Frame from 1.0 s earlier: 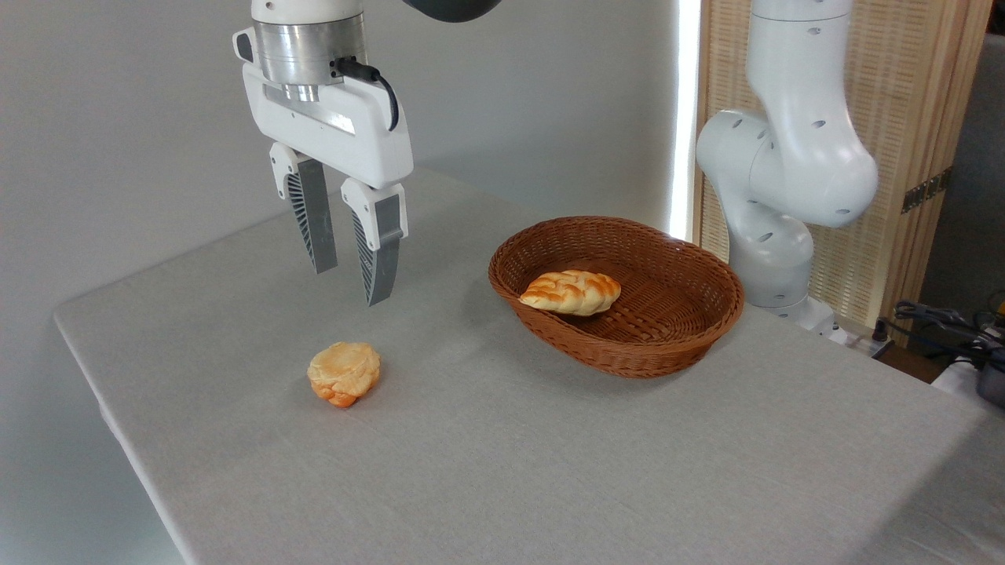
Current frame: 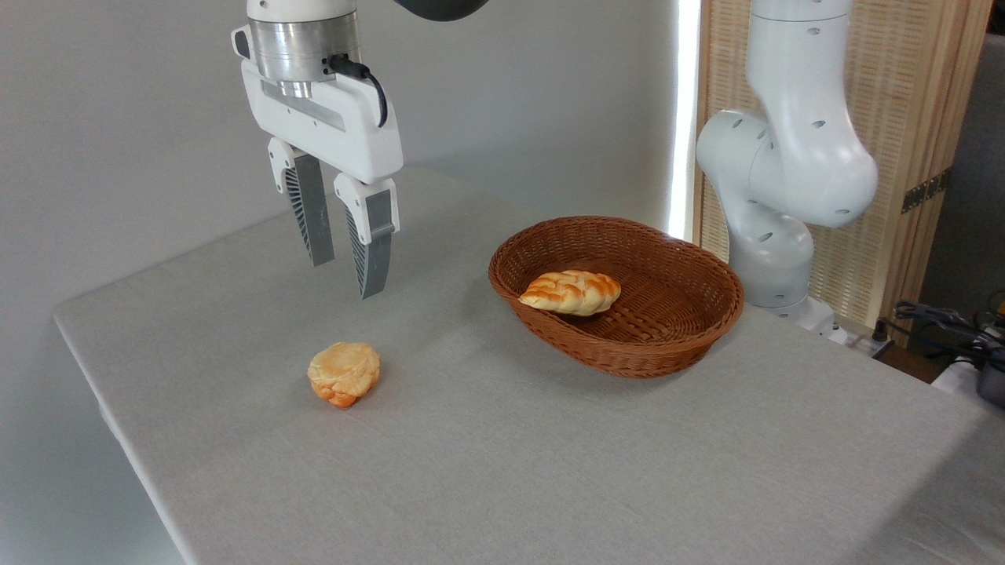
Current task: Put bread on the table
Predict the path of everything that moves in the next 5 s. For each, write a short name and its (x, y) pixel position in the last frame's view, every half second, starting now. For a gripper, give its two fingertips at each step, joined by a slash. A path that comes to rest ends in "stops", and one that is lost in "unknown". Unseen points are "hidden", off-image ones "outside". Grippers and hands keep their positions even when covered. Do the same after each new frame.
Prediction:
robot gripper: (320, 265)/(369, 298) (320, 265)/(368, 298) (319, 264)/(367, 297) (320, 264)/(367, 297) (324, 265)/(370, 297) (328, 265)/(374, 297) (417, 265)/(462, 294) (507, 265)/(549, 291) (531, 275)/(570, 300) (540, 288)/(573, 312) (550, 296)/(570, 312)

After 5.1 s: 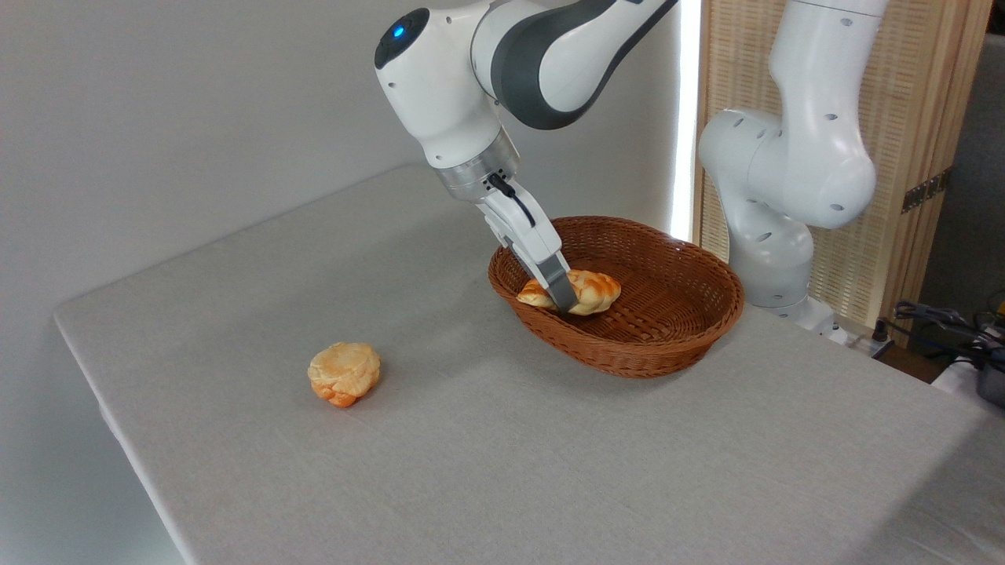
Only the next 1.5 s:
braided bread loaf: (570, 292) (556, 268) (498, 297) (429, 338)
robot gripper: (553, 297)/(568, 311) (540, 270)/(554, 283) (483, 294)/(496, 310) (416, 331)/(427, 350)

